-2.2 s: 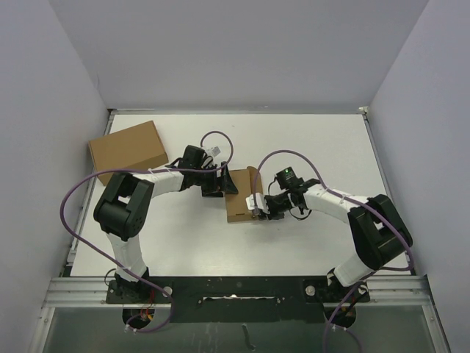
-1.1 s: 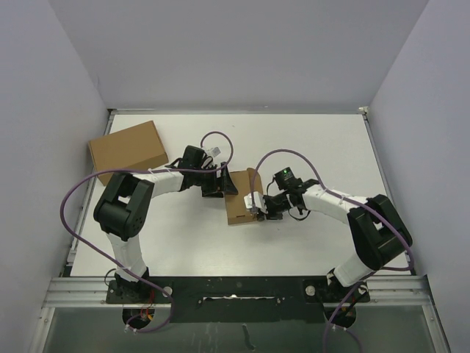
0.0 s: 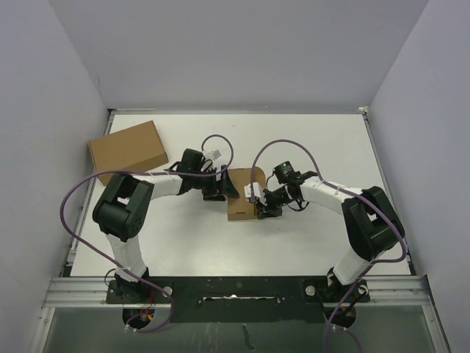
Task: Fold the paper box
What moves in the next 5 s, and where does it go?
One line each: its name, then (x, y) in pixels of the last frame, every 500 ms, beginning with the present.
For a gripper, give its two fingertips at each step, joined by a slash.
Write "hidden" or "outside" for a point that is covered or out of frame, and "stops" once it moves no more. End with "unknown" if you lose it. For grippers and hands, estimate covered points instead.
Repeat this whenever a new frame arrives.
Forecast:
robot's left gripper: (225, 199)/(238, 195) (228, 207)/(236, 204) (227, 207)/(235, 204) (228, 208)/(236, 205) (228, 207)/(236, 205) (227, 207)/(236, 204) (227, 207)/(236, 204) (227, 207)/(236, 205) (228, 206)/(236, 205) stops
robot's right gripper: (258, 218)/(257, 216) (258, 218)/(258, 216) (258, 217)/(258, 215) (255, 217)/(254, 215) (259, 217)/(258, 207) (267, 216)/(265, 204) (262, 219)/(261, 216) (258, 221)/(257, 219) (252, 220)/(252, 219) (258, 216)/(258, 210) (283, 173)/(286, 167)

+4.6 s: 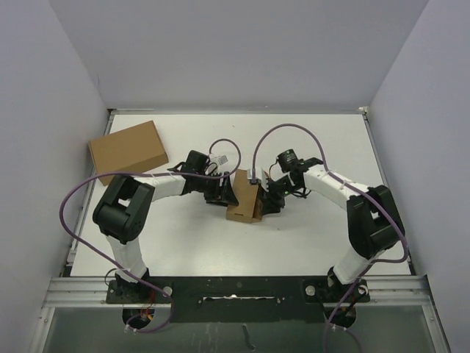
robot's left gripper: (229, 205)/(238, 204) (231, 203)/(240, 203) (231, 203)/(240, 202) (231, 203)/(240, 202) (231, 203)/(240, 203) (229, 203)/(240, 203) (215, 185)/(234, 188) (211, 205)/(214, 205) (220, 234)/(222, 234) (224, 221)/(226, 220) (222, 208)/(225, 208)
robot's right gripper: (260, 214)/(260, 208) (282, 171)/(286, 166) (267, 170)/(269, 166) (266, 173)/(267, 172) (269, 177)/(270, 176) (270, 178)/(270, 177) (268, 185)/(269, 185) (267, 186)/(268, 185) (268, 189)/(268, 189) (270, 189)/(271, 189) (274, 190)/(275, 190)

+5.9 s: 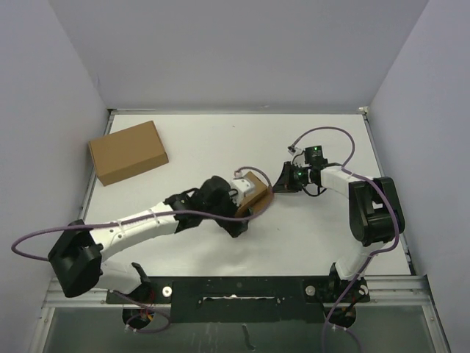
robot's left gripper: (229, 209)/(246, 227) (241, 201)/(247, 227) (241, 201)/(247, 226) (238, 199)/(245, 220) (236, 196)/(244, 215) (236, 196)/(244, 212) stops

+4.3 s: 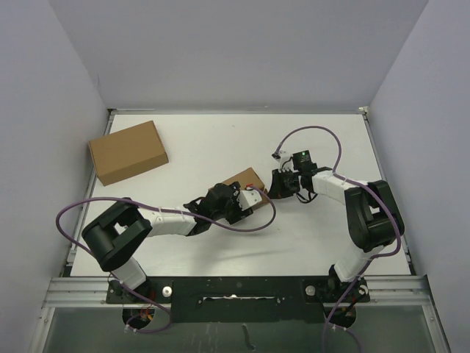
robot's right gripper: (268, 198)/(269, 197) (267, 197)/(268, 196) (268, 195)/(269, 195) (267, 195)/(268, 195) (267, 194)/(268, 193) (263, 183)/(265, 182) (275, 194)/(280, 170) (271, 207)/(264, 181) (266, 203)/(258, 181) (263, 193)/(259, 183) (262, 191)/(259, 184)

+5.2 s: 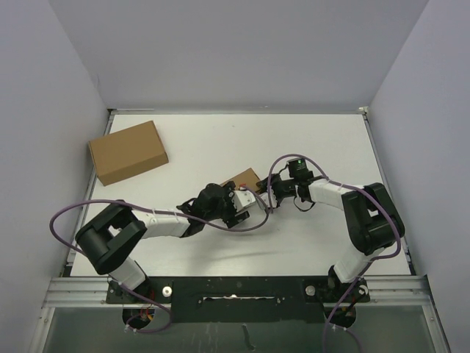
robot's left gripper: (235, 197)/(244, 215) (231, 201)/(239, 215) (233, 204)/(235, 207) (229, 204)/(239, 217) (218, 197)/(235, 208) (201, 215)/(213, 211) (202, 213)/(214, 209) (196, 212)/(211, 207) (196, 215)/(209, 208) stops
robot's right gripper: (260, 192)/(257, 185) (260, 192)/(257, 185) (260, 192)/(258, 186) (267, 192)/(261, 171) (265, 198)/(259, 176) (261, 202)/(255, 188) (256, 190)/(255, 187) (265, 184)/(266, 161) (260, 177)/(266, 170) (254, 182)/(259, 180) (256, 184)/(257, 184)

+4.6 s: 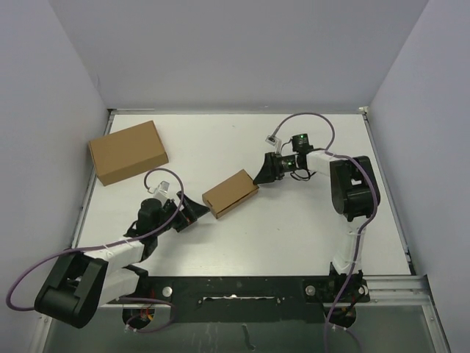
small brown cardboard box: (231, 193) (234, 195) (237, 193) (239, 191) (238, 192) (233, 187) (216, 172) (210, 179) (213, 184) (216, 188) (217, 190)
robot's left gripper: (196, 217)/(209, 208) (199, 215)/(210, 204) (212, 212)/(222, 202) (217, 207)/(224, 197) (219, 204)/(224, 196) (215, 198)/(220, 192) (192, 173)/(203, 171) (198, 174)/(211, 182) (210, 182)/(226, 203) (220, 201)/(240, 219) (188, 190)/(196, 186)
robot's right gripper: (253, 183)/(258, 181) (257, 184)/(258, 184) (260, 182)/(261, 183) (260, 182)/(261, 182) (259, 183)/(260, 183) (263, 182)/(266, 184) (281, 166)/(285, 166) (283, 166)/(286, 166) (288, 164)/(291, 164) (290, 168)/(294, 167) (293, 167)/(302, 156)

